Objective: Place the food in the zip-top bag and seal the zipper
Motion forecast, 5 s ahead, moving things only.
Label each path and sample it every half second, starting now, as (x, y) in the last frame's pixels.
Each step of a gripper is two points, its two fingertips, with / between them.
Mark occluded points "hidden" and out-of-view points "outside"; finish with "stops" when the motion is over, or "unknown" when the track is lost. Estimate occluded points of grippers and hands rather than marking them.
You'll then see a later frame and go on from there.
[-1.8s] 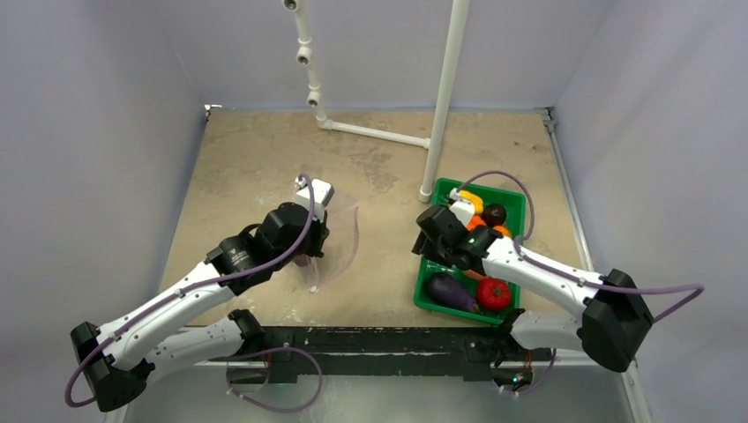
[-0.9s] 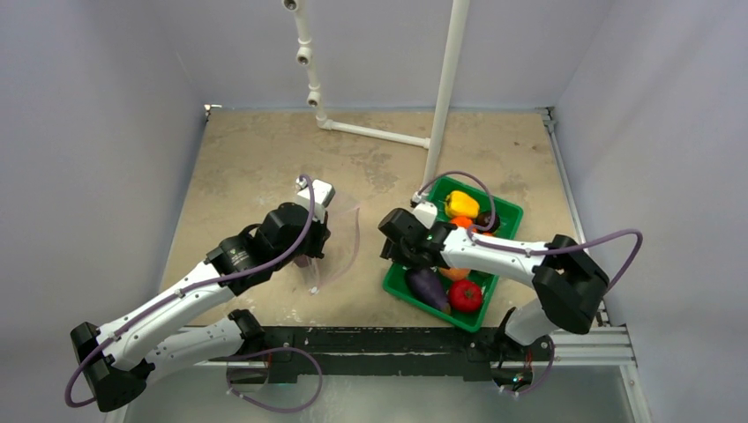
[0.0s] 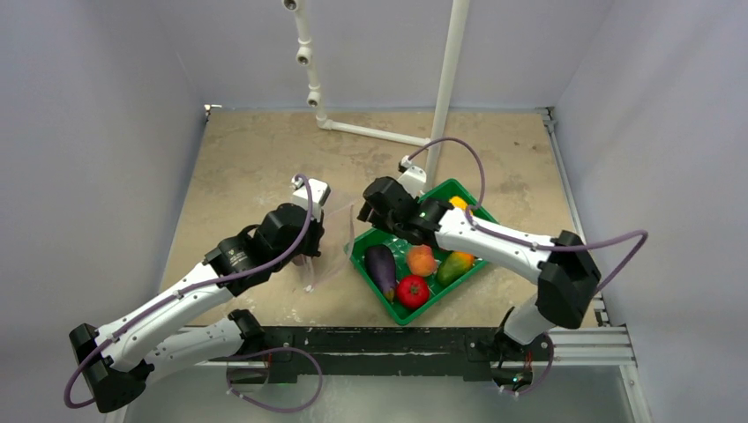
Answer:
purple eggplant: (381, 270) (381, 270) (381, 270) (384, 268) (376, 249) (353, 249) (339, 252) (334, 242) (332, 235) (322, 240) (321, 244)
robot's right gripper: (362, 211)/(383, 219) (375, 234)/(403, 238) (364, 257)/(392, 255) (372, 262)/(395, 260) (365, 237)/(387, 237) (343, 243)/(363, 239) (328, 242)/(349, 241) (325, 227)/(347, 232) (320, 211)/(347, 221) (322, 203)/(353, 214) (360, 212)/(393, 223)

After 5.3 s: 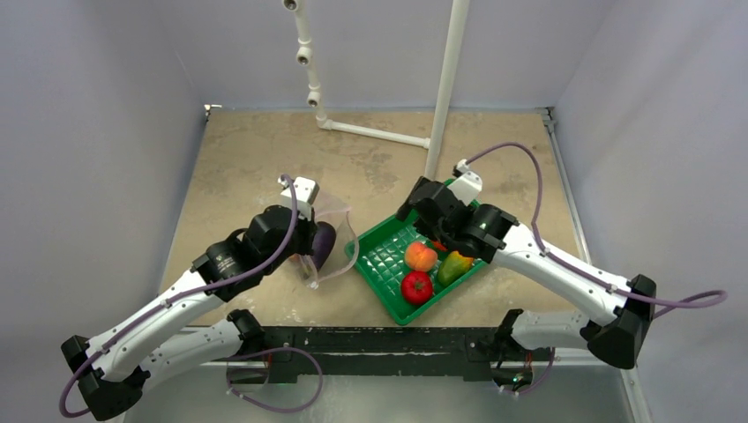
dark round fruit: hidden hidden (475, 236) (473, 236) (472, 236) (472, 236) (470, 229) (458, 210) (402, 210) (352, 236) (337, 249)
robot's right gripper: (401, 209)/(431, 227) (438, 203)/(465, 228) (456, 213)/(478, 237) (466, 215)/(483, 235) (466, 224)/(483, 243) (467, 230)/(479, 245) (469, 223)/(481, 238) (456, 201)/(470, 216) (395, 204)/(413, 212) (343, 241)/(361, 239) (322, 254)/(341, 250)

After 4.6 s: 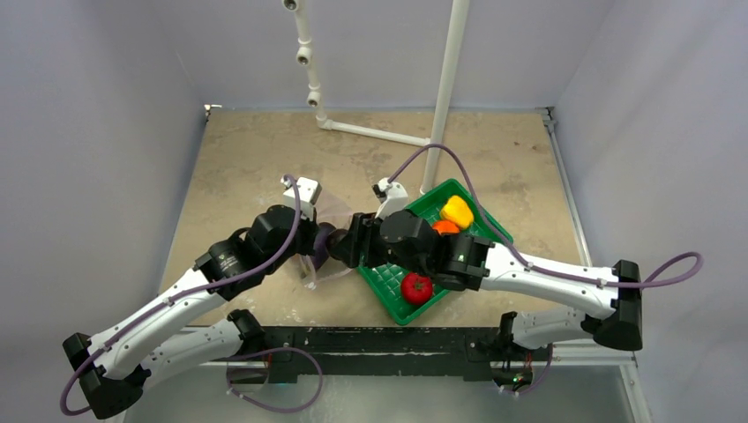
clear zip-top bag: (318, 240) (318, 240) (318, 240) (318, 240) (318, 240) (318, 240) (318, 240) (317, 238) (316, 232) (315, 223) (325, 235)
purple eggplant: (324, 245) (323, 245) (323, 244) (323, 244) (324, 244) (324, 244) (324, 244) (322, 241) (318, 231) (316, 220) (328, 232)
dark round fruit: (340, 244) (335, 251) (331, 257) (333, 258) (334, 258) (334, 259) (334, 259) (331, 256) (316, 251) (311, 245) (335, 264)
robot's left gripper: (319, 227)/(319, 227) (319, 227)/(319, 227) (319, 226)/(319, 226) (319, 226)/(319, 226) (319, 226)/(319, 226) (319, 227)/(319, 227) (319, 227)/(319, 227) (318, 226)/(318, 226) (308, 222)/(308, 222) (288, 208)/(288, 208) (302, 230)/(302, 230)
robot's right gripper: (335, 248)/(353, 244) (322, 256)/(341, 253) (312, 252)/(343, 248) (331, 241)/(356, 243) (348, 265)/(367, 269) (348, 274)/(359, 277) (350, 271)/(357, 274) (349, 266)/(349, 266) (336, 238)/(336, 238) (335, 211)/(335, 211) (337, 223)/(337, 223)

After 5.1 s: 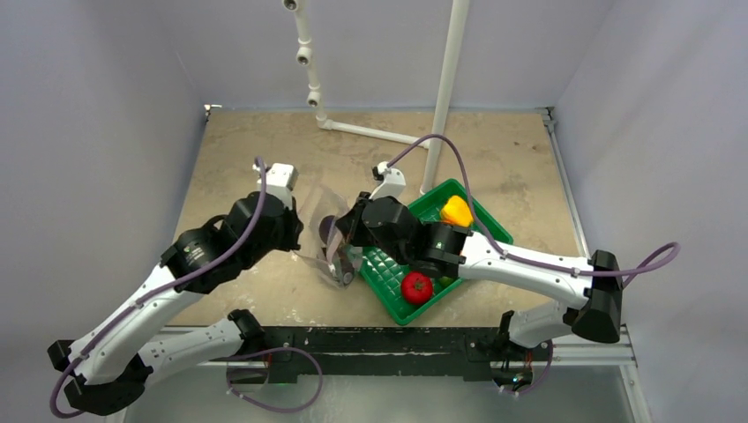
clear zip-top bag: (327, 237) (320, 226) (304, 218) (304, 215) (308, 220) (312, 225) stops
purple eggplant: (331, 235) (329, 228) (298, 225) (301, 216) (307, 218) (313, 221) stops
dark round fruit: (340, 268) (334, 253) (301, 248) (306, 237) (308, 240) (309, 246) stops
robot's left gripper: (302, 225)/(302, 225) (290, 210)/(290, 210) (282, 187)/(282, 187) (297, 196)/(297, 196) (303, 194)/(303, 194) (307, 199)/(307, 199) stops
robot's right gripper: (338, 221)/(338, 221) (333, 205)/(333, 205) (326, 200)/(326, 200) (326, 205)/(326, 205) (331, 203)/(347, 205) (367, 210)/(386, 216) (384, 244)/(412, 253) (391, 264)/(420, 274) (404, 272)/(433, 281) (396, 277)/(426, 285) (391, 287)/(420, 291)

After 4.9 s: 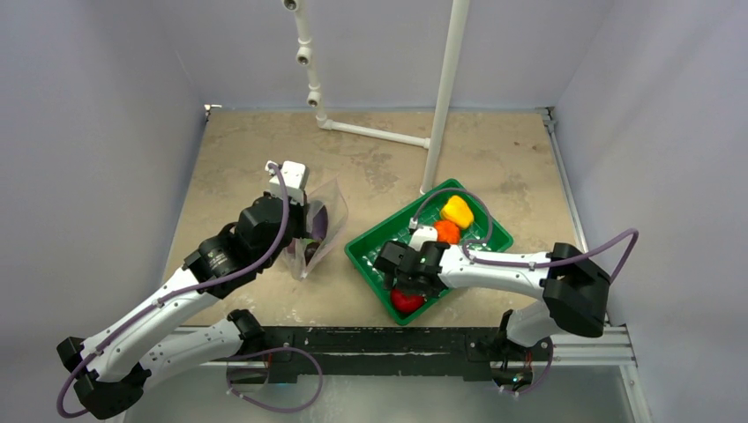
red tomato: (407, 297) (405, 299) (397, 283) (371, 241) (346, 220) (329, 211) (319, 239) (316, 248) stops
robot's right gripper: (393, 285)/(423, 290) (391, 288)/(419, 292) (388, 274)/(416, 280) (356, 221)/(386, 228) (332, 194)/(363, 200) (312, 196)/(343, 200) (312, 196)/(347, 200) (321, 194)/(355, 200) (368, 201)/(399, 212) (408, 210)/(437, 223) (429, 217)/(456, 230)

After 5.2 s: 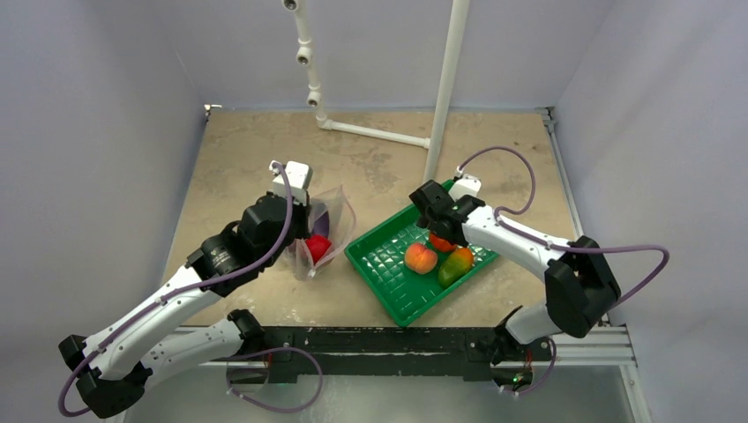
small orange pumpkin: (443, 237) (440, 237) (436, 236) (421, 215) (387, 215) (361, 218) hidden hidden (320, 236) (319, 226) (318, 226)
robot's right gripper: (431, 222)/(459, 234) (427, 228)/(455, 239) (425, 229)/(452, 239) (414, 204)/(442, 215) (368, 200)/(399, 208) (348, 206)/(382, 212) (323, 222)/(357, 224) (319, 221)/(353, 222) (317, 221)/(355, 221) (319, 215)/(357, 218) (350, 220)/(386, 227)

